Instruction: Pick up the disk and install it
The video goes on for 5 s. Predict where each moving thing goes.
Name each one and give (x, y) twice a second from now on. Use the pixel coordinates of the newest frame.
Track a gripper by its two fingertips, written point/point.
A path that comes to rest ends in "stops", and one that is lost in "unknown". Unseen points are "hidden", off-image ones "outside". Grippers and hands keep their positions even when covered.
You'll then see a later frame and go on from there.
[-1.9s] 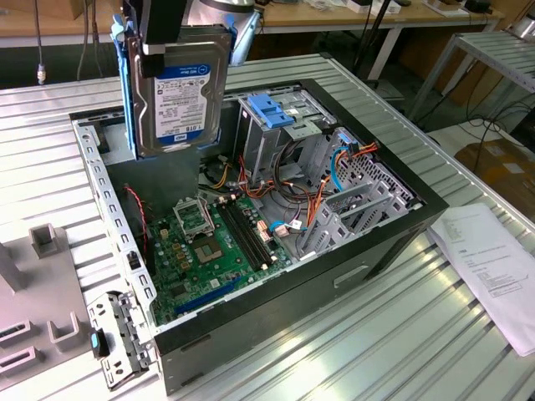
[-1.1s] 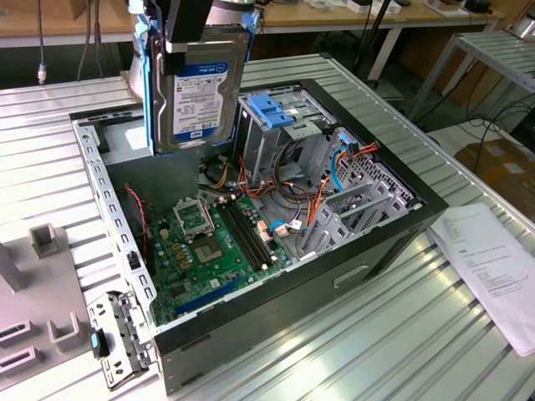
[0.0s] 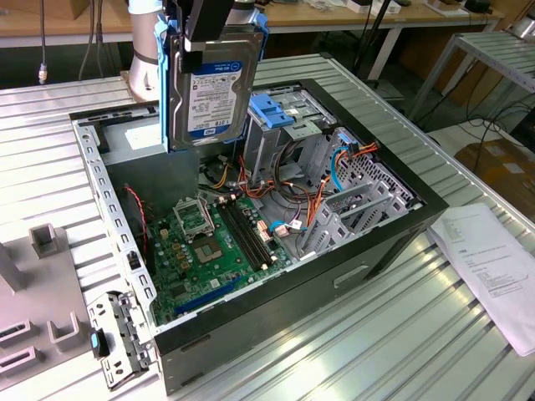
hard disk in blue caddy: (210, 88) (210, 88) (211, 89) (213, 91) (214, 94) (217, 97) (219, 99) (219, 100) (220, 102) (226, 110) (233, 119)
gripper: (184, 58)/(194, 73) (184, 58)/(194, 73) (184, 58)/(195, 73) (186, 61)/(197, 75) (188, 63)/(199, 77) (191, 66)/(202, 81) (193, 69)/(204, 85) (193, 70)/(204, 85) (194, 71)/(205, 86) (199, 78)/(211, 94) (207, 88)/(219, 105)

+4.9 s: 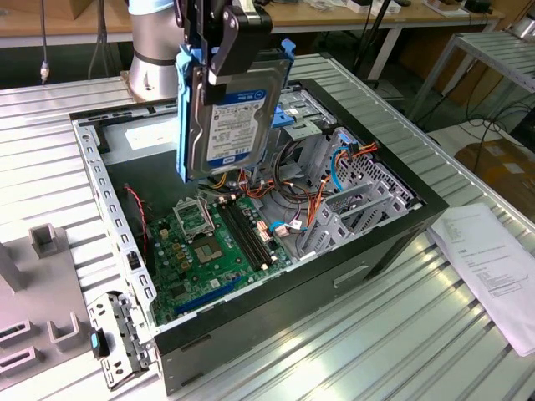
hard disk in blue caddy: (231, 117) (240, 127) (249, 136) (266, 136) (277, 135) (280, 134) (282, 137) (285, 139) (289, 142) (296, 145) (305, 147)
gripper: (205, 86)/(217, 102) (214, 98)/(226, 115) (225, 106)/(238, 124) (242, 105)/(256, 122) (259, 103)/(273, 120) (259, 103)/(273, 120) (260, 103)/(273, 120) (260, 103)/(274, 120) (268, 112)/(282, 130) (275, 118)/(289, 136) (289, 117)/(304, 135)

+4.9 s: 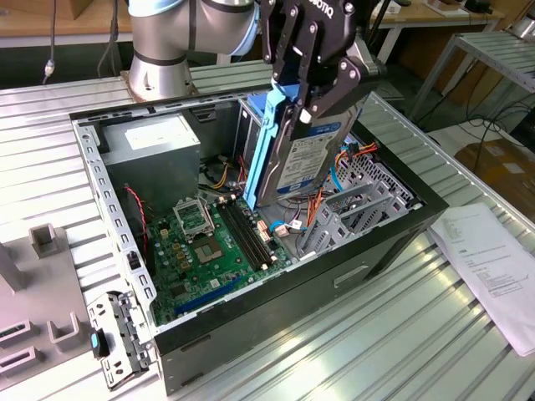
hard disk in blue caddy: (302, 148) (317, 145) (332, 143) (345, 140) (352, 145) (355, 150) (357, 150) (360, 149) (365, 149) (370, 148) (375, 148)
gripper: (285, 118)/(300, 135) (303, 115)/(318, 132) (321, 112)/(336, 128) (335, 110)/(350, 126) (343, 117)/(359, 133) (346, 120)/(362, 137) (347, 120)/(363, 137) (354, 119)/(370, 135) (361, 118)/(377, 134) (368, 118)/(384, 133) (374, 117)/(390, 132)

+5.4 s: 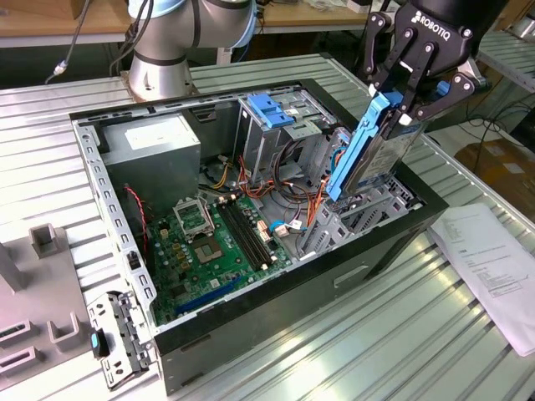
hard disk in blue caddy: (380, 147) (380, 147) (380, 147) (380, 149) (382, 152) (383, 156) (383, 158) (382, 160) (381, 160) (379, 163) (377, 167)
gripper: (374, 118)/(390, 133) (374, 118)/(390, 133) (374, 118)/(390, 133) (376, 118)/(392, 133) (378, 121)/(394, 136) (379, 126)/(395, 142) (377, 130)/(393, 145) (376, 132)/(391, 148) (375, 132)/(390, 147) (371, 135)/(386, 150) (370, 138)/(384, 154)

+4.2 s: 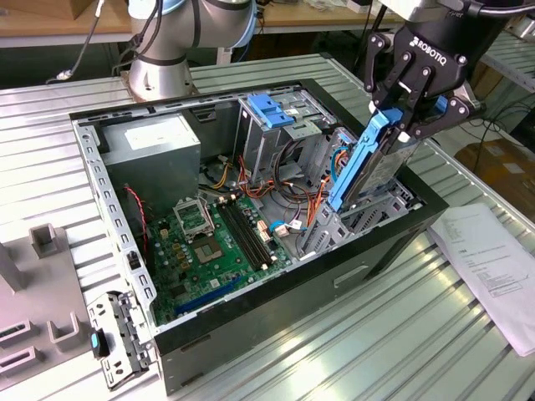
hard disk in blue caddy: (380, 160) (378, 164) (376, 168) (373, 172) (371, 176) (371, 177) (371, 177) (370, 179) (368, 183) (365, 187) (363, 191)
gripper: (374, 132)/(390, 148) (370, 137)/(385, 152) (369, 139)/(383, 155) (367, 142)/(382, 158) (365, 147)/(379, 162) (364, 148)/(378, 163) (364, 148)/(378, 163) (364, 149)/(378, 164) (361, 153)/(375, 168) (359, 157)/(373, 172) (356, 163)/(369, 178)

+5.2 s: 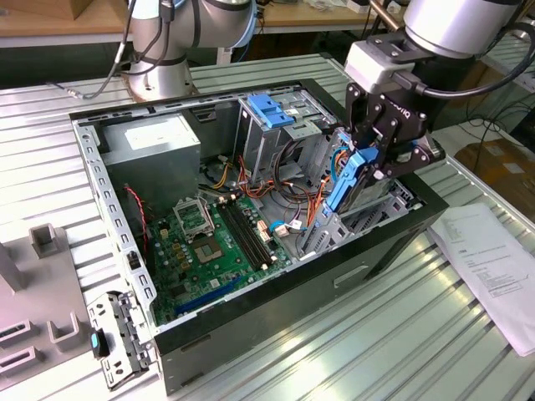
hard disk in blue caddy: (362, 193) (360, 197) (358, 200) (356, 204) (355, 206) (352, 211) (348, 220) (344, 228) stops
gripper: (355, 165)/(368, 180) (353, 169)/(366, 183) (350, 174)/(363, 188) (348, 177)/(361, 191) (346, 181)/(358, 195) (346, 182)/(358, 196) (344, 179)/(360, 198) (347, 183)/(357, 195) (351, 189)/(352, 189) stops

